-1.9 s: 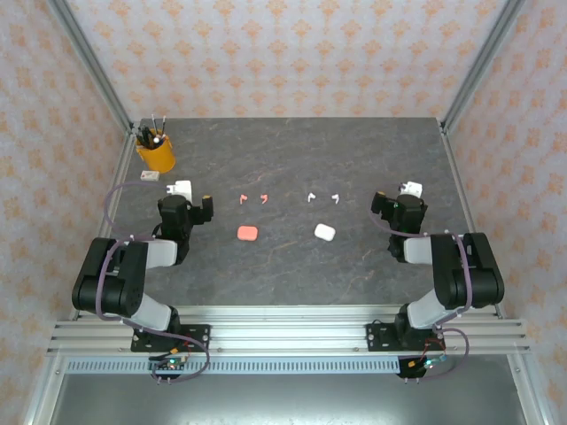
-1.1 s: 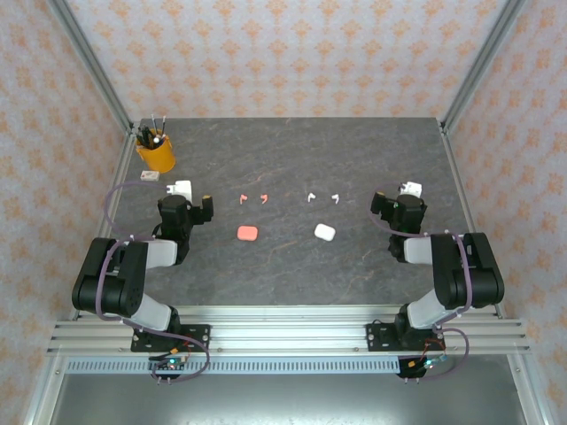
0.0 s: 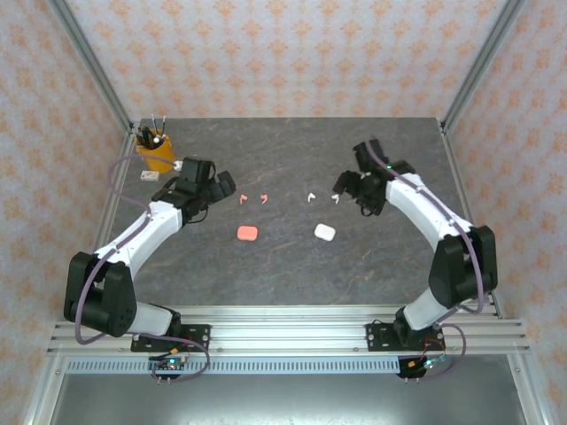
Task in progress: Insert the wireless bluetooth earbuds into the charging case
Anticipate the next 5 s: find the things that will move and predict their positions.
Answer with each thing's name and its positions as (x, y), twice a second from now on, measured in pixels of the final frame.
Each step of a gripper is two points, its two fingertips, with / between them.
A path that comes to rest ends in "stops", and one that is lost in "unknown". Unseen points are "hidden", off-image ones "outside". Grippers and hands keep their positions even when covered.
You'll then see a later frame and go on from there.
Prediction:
white charging case: (324, 232) (324, 232) (324, 232) (321, 232) (317, 232) (316, 232) (316, 233) (316, 233) (315, 232) (315, 228) (317, 216)
robot's left gripper: (197, 196)/(225, 183) (228, 212)/(253, 194) (236, 209)/(261, 191) (240, 209)/(265, 191) (252, 215)/(277, 198) (253, 215)/(278, 198) (252, 215)/(278, 198) (252, 216)/(278, 198) (252, 216)/(278, 199) (252, 217)/(278, 200) (262, 227)/(285, 211)
robot's right gripper: (342, 191)/(367, 205) (316, 220)/(344, 230) (313, 229)/(340, 237) (311, 229)/(333, 235) (306, 229)/(327, 235) (307, 232)/(329, 238) (307, 232)/(329, 238) (307, 233)/(329, 238) (308, 233)/(326, 236) (308, 226)/(326, 231) (309, 212)/(326, 221)

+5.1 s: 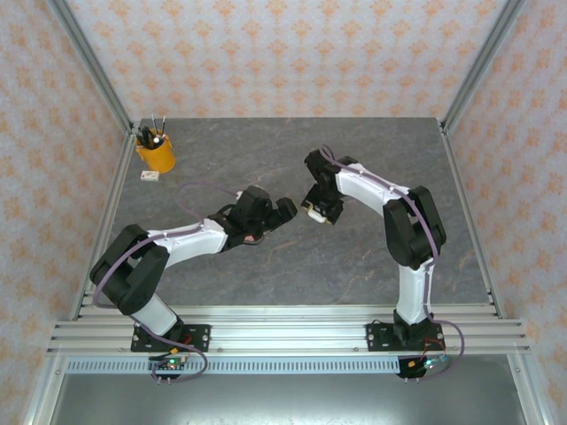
white charging case: (317, 214) (316, 207) (314, 206) (313, 206) (313, 206) (314, 206) (313, 206) (306, 187) stops
robot's left gripper: (270, 224)/(293, 210) (290, 224)/(310, 214) (299, 219)/(314, 211) (305, 212)/(317, 205) (309, 208)/(315, 205) (310, 207)/(314, 205) (310, 207)/(314, 205) (305, 185)/(308, 184) (306, 189)/(309, 187) (306, 186)/(309, 185) (307, 183)/(310, 182)
robot's right gripper: (310, 210)/(326, 219) (310, 202)/(324, 214) (307, 203)/(320, 216) (306, 203)/(319, 216) (306, 203)/(319, 216) (305, 202)/(318, 216) (326, 173)/(342, 194) (321, 186)/(336, 197) (315, 187)/(328, 197) (318, 190)/(329, 198) (323, 189)/(335, 198)

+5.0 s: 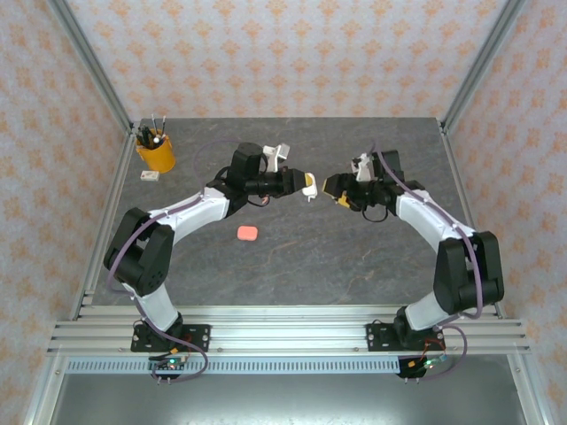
white charging case: (308, 185) (315, 181) (316, 179) (316, 179) (318, 179) (317, 176) (305, 173) (298, 182) (290, 185) stops
robot's left gripper: (307, 183)/(310, 182) (314, 180)/(316, 178) (316, 177)/(318, 176) (316, 178)/(319, 176) (317, 179)/(319, 177) (305, 179)/(317, 173) (286, 156)/(300, 157) (276, 178)/(288, 174) (280, 182)/(288, 178) (281, 186)/(287, 181) (283, 190)/(287, 185)
robot's right gripper: (323, 190)/(335, 198) (323, 186)/(331, 194) (323, 185)/(328, 191) (323, 185)/(325, 188) (324, 188)/(324, 188) (327, 186)/(327, 186) (312, 177)/(312, 177) (309, 184)/(309, 184) (300, 186)/(300, 186) stops

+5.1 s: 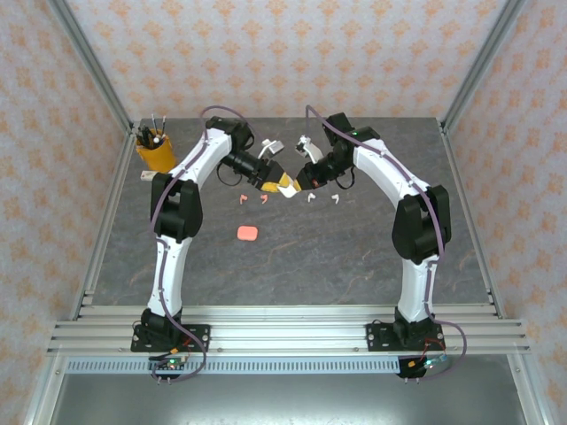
white charging case: (288, 187) (288, 189) (289, 188) (290, 185) (292, 182) (299, 177) (301, 169) (302, 182) (306, 178) (296, 180) (287, 175)
robot's left gripper: (284, 190)/(288, 186) (285, 192)/(288, 189) (286, 193)/(287, 191) (287, 193)/(288, 192) (289, 186)/(289, 185) (302, 178)/(305, 178) (300, 164)/(305, 166) (300, 185)/(305, 187) (305, 183)/(310, 186) (298, 185)/(303, 188) (286, 179)/(291, 182)
robot's right gripper: (297, 188)/(297, 188) (296, 190)/(296, 190) (296, 190)/(296, 190) (296, 189)/(298, 188) (319, 163)/(330, 163) (336, 170)/(349, 174) (350, 182)/(363, 189) (353, 187)/(365, 194) (346, 188)/(358, 194) (331, 182)/(343, 187) (316, 189)/(328, 195)

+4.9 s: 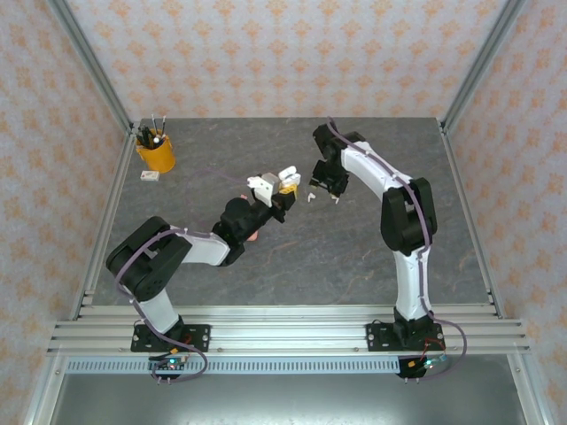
white charging case: (290, 177) (278, 169) (278, 170) (278, 170) (278, 170) (278, 170) (277, 170) (278, 170) (279, 171) (281, 173) (284, 170)
white earbud: (311, 197) (311, 197) (311, 197) (311, 197) (310, 197) (310, 197) (309, 197) (309, 197) (312, 194) (316, 190) (319, 188)
robot's left gripper: (290, 182)/(294, 185) (279, 173)/(284, 176) (279, 174)/(284, 177) (279, 174)/(284, 177) (279, 174)/(284, 177) (279, 174)/(284, 177) (279, 174)/(284, 177) (279, 175)/(284, 178) (280, 175)/(285, 178) (282, 177)/(286, 180) (285, 179)/(290, 182)
robot's right gripper: (318, 188)/(330, 193) (308, 191)/(322, 197) (307, 193)/(320, 199) (305, 193)/(318, 198) (306, 194)/(317, 198) (307, 195)/(316, 198) (305, 195)/(315, 198) (307, 196)/(314, 199) (310, 199)/(316, 201) (316, 195)/(322, 197) (323, 171)/(329, 174)

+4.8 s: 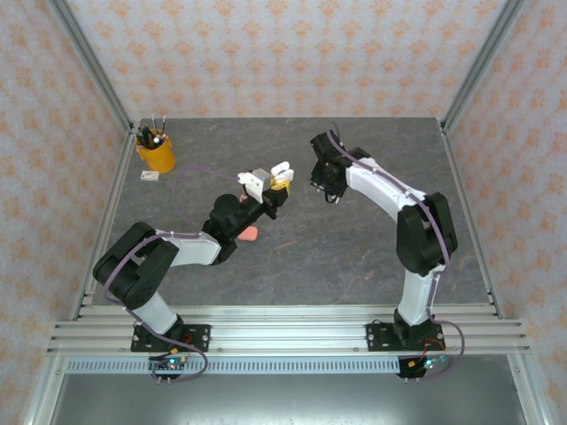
white charging case: (282, 174) (288, 163) (295, 153) (296, 148) (297, 145) stops
robot's left gripper: (283, 178)/(288, 181) (291, 173)/(295, 176) (296, 159)/(300, 163) (297, 150)/(301, 154) stops
robot's right gripper: (320, 184)/(326, 187) (327, 153)/(334, 156) (328, 127)/(334, 130) (307, 126)/(313, 128) (301, 127)/(307, 129) (296, 134)/(301, 136) (297, 136)/(303, 137) (296, 134)/(302, 136) (296, 138)/(302, 140) (296, 140)/(303, 142) (295, 138)/(307, 141)

